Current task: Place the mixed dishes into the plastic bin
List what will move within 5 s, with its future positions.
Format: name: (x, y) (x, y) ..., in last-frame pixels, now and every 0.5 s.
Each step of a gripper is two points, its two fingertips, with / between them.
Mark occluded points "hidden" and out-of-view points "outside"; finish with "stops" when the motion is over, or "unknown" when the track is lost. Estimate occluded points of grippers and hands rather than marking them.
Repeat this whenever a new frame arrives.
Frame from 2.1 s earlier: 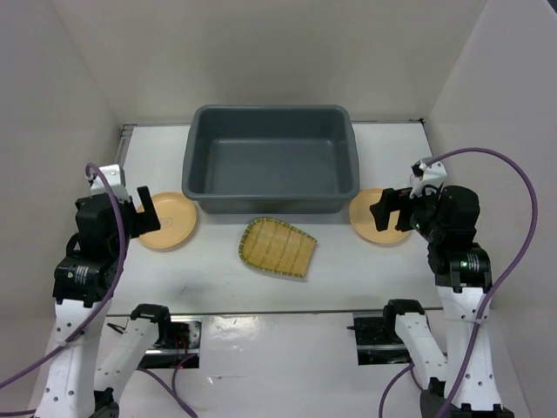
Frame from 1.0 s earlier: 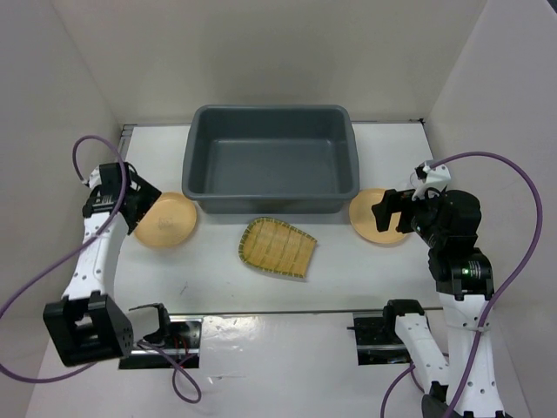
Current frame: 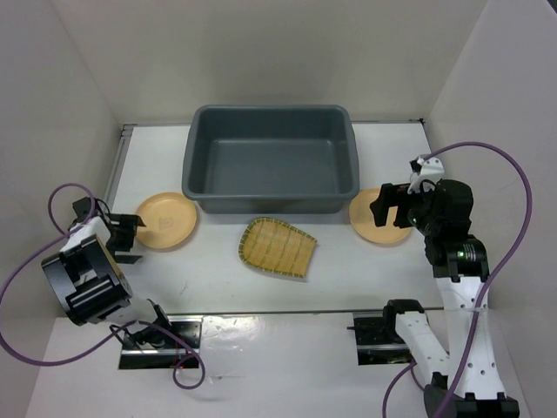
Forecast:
round tan plate: (166, 220) (166, 214) (148, 186) (143, 128) (206, 69) (302, 128) (306, 154) (305, 169) stops
robot's left gripper: (140, 255)/(143, 227) (153, 237)/(155, 218) (149, 228)/(149, 228) (126, 184)/(126, 184) (196, 99)/(196, 99) (281, 146)/(281, 146) (278, 173)/(278, 173) (276, 183)/(286, 177) (237, 133)/(260, 123) (208, 186)/(238, 181) (208, 243)/(232, 233)
robot's right gripper: (371, 204)/(403, 200) (371, 204)/(402, 200) (372, 203)/(404, 200) (373, 203)/(405, 200) (374, 203)/(406, 200) (375, 203)/(408, 200) (377, 204)/(410, 200) (377, 203)/(411, 200) (396, 198)/(430, 204) (377, 203)/(407, 205) (364, 206)/(392, 203)

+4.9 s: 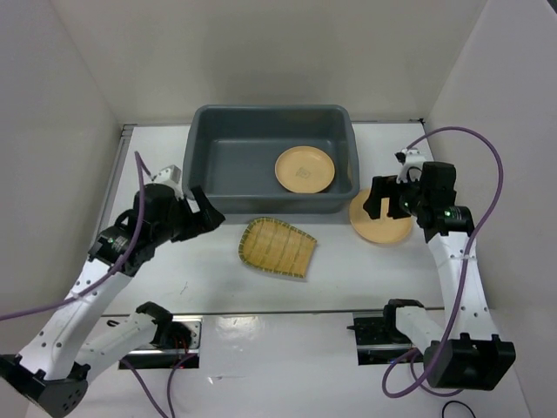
round tan plate: (381, 216) (381, 216) (381, 216) (381, 216) (381, 216) (379, 214) (375, 209) (374, 204) (390, 162) (335, 146) (317, 156)
robot's left gripper: (198, 225)/(224, 217) (212, 249)/(235, 240) (213, 252)/(235, 243) (208, 255)/(231, 246) (208, 257)/(230, 247) (204, 258)/(225, 247) (201, 262)/(222, 250) (201, 263)/(222, 251) (201, 263)/(221, 251) (201, 262)/(221, 250) (198, 256)/(218, 243)
robot's right gripper: (365, 205)/(393, 202) (365, 193)/(390, 198) (370, 212)/(383, 236) (401, 215)/(416, 239) (399, 221)/(415, 244) (390, 223)/(407, 242) (395, 231)/(395, 231) (398, 224)/(398, 224) (427, 175)/(427, 175) (381, 145)/(381, 145) (346, 147)/(346, 147)

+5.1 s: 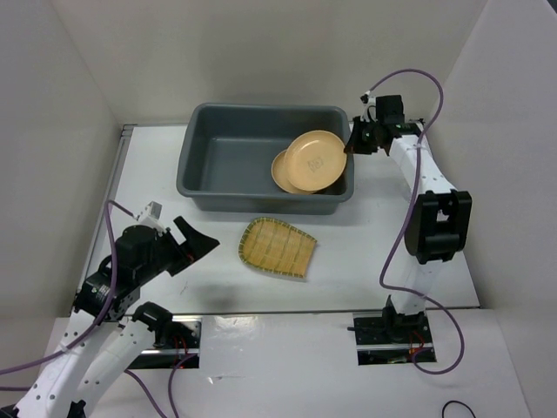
round tan plate: (315, 160) (307, 163) (307, 169) (304, 169) stops
woven bamboo tray: (278, 248) (278, 248) (278, 248) (278, 248) (278, 248) (278, 248) (284, 251) (292, 262) (296, 242) (312, 162) (307, 145)
robot's left gripper: (197, 254)/(218, 241) (195, 251)/(215, 236) (192, 254)/(211, 239) (194, 257)/(212, 242) (219, 250)/(243, 239) (227, 261)/(252, 256) (240, 256)/(261, 252) (261, 260)/(261, 260) (276, 212)/(276, 212) (265, 142)/(265, 142) (274, 131)/(274, 131)
robot's right gripper: (345, 150)/(345, 150) (336, 151)/(336, 151) (328, 152)/(337, 151) (325, 146)/(345, 142) (361, 167)/(394, 156) (376, 200)/(411, 193) (382, 202)/(418, 195) (392, 212)/(430, 205) (397, 210)/(436, 206) stops

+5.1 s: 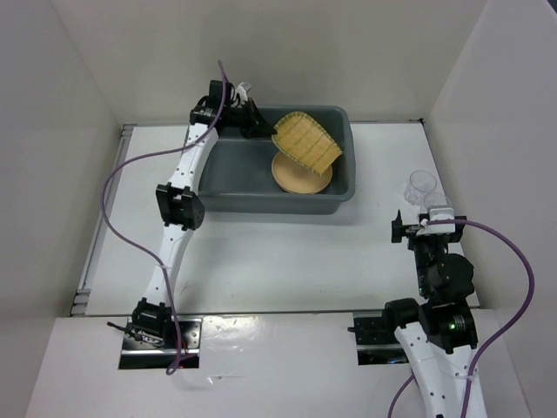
woven bamboo tray: (306, 143) (305, 158) (305, 164) stops
clear plastic cup: (420, 187) (420, 187) (420, 187) (420, 187) (420, 187) (420, 187) (420, 187) (420, 187) hidden (348, 92) hidden
robot's left gripper: (276, 132)/(276, 132) (278, 153)/(278, 153) (271, 167)/(286, 153) (180, 101)/(204, 86) (179, 199)/(206, 187) (170, 223)/(196, 210) (168, 229)/(195, 217) (169, 232)/(195, 221) (171, 230)/(197, 220) (172, 232)/(197, 221) (168, 226)/(190, 213)
robot's right gripper: (401, 209)/(440, 206) (400, 208)/(439, 206) (400, 208)/(438, 205) (394, 184)/(431, 178) (396, 187)/(426, 177) (418, 181)/(445, 169) (397, 193)/(418, 176) (402, 195)/(412, 187) (417, 164)/(419, 163) (278, 129)/(279, 126) (243, 161)/(244, 159)

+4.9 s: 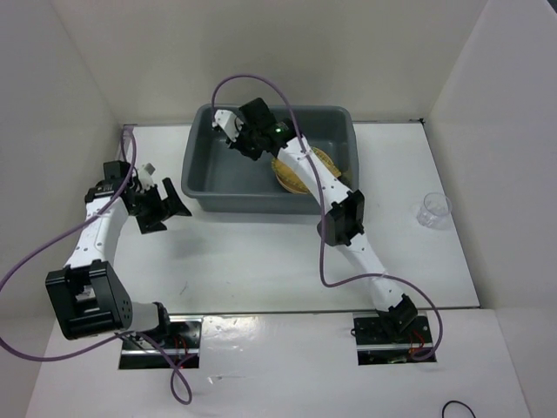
robot's left gripper: (167, 227)/(190, 214) (171, 228)/(193, 215) (171, 229)/(193, 216) (164, 231)/(187, 218) (160, 232)/(184, 219) (167, 234)/(192, 223) (174, 236)/(200, 226) (175, 236)/(201, 226) stops
robot's right gripper: (243, 154)/(243, 152) (240, 169)/(242, 167) (242, 165)/(247, 152) (324, 115)/(346, 102) (384, 188)/(407, 176) (387, 208)/(408, 196) (395, 198)/(417, 188) (405, 199)/(429, 193) (417, 213)/(431, 211) (426, 199)/(430, 198) (381, 92)/(385, 89)

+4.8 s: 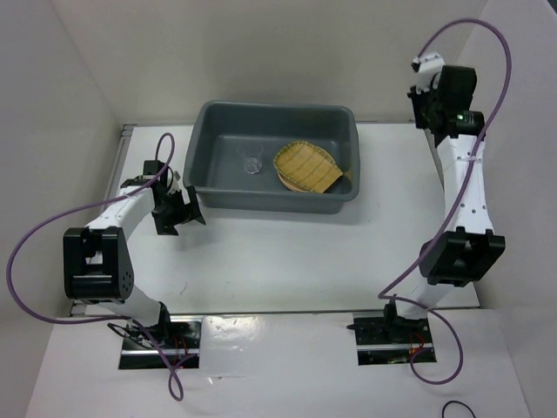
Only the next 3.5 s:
clear plastic cup: hidden (325, 116) (274, 158) (263, 173) stops
robot's right gripper: (417, 114)/(421, 113) (315, 119)/(317, 117) (253, 175)/(254, 173) (254, 182)/(255, 180) (252, 181)/(254, 178) (247, 175)/(261, 156) (285, 138)/(312, 116) (327, 175)/(354, 152)

